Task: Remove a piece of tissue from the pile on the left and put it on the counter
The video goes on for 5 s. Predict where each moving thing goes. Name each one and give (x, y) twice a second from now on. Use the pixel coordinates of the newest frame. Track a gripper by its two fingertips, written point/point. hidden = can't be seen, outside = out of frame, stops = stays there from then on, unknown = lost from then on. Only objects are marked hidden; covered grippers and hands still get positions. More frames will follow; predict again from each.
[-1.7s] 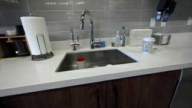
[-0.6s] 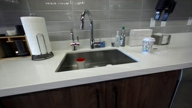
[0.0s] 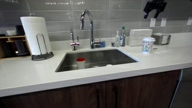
gripper: (155, 18)/(146, 19) (151, 19)/(142, 20) (150, 20)/(141, 21) (150, 20)/(141, 21) (149, 22)/(141, 23) (147, 25)/(139, 26) (146, 28)/(139, 28) (144, 29)/(138, 30) (141, 30)/(139, 30) stops

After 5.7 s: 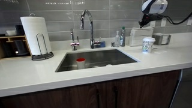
white paper tissue: (142, 29) (143, 26) (143, 24) (144, 21) (144, 19) (142, 16) (138, 14) (134, 13) (128, 9) (125, 7) (134, 15)
gripper: (141, 28)/(141, 28) (143, 26)/(143, 26) (144, 18)/(144, 18) (145, 12)/(145, 12) (146, 9)/(146, 9) (143, 2)/(143, 2) outside outside outside outside (137, 10)/(137, 10)

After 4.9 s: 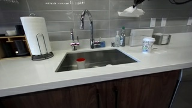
white paper tissue: (131, 12) (143, 21) (154, 31) (165, 38) (172, 42) (178, 46) stops
gripper: (134, 7)/(133, 7) (150, 16)/(149, 16) (159, 24)/(159, 24) (164, 30)/(164, 30) (172, 34)/(172, 34) (175, 40)/(175, 40) (174, 44)/(173, 44) (173, 39)/(166, 39) (168, 32)/(158, 32) (168, 23)/(158, 23) (166, 10)/(158, 8)

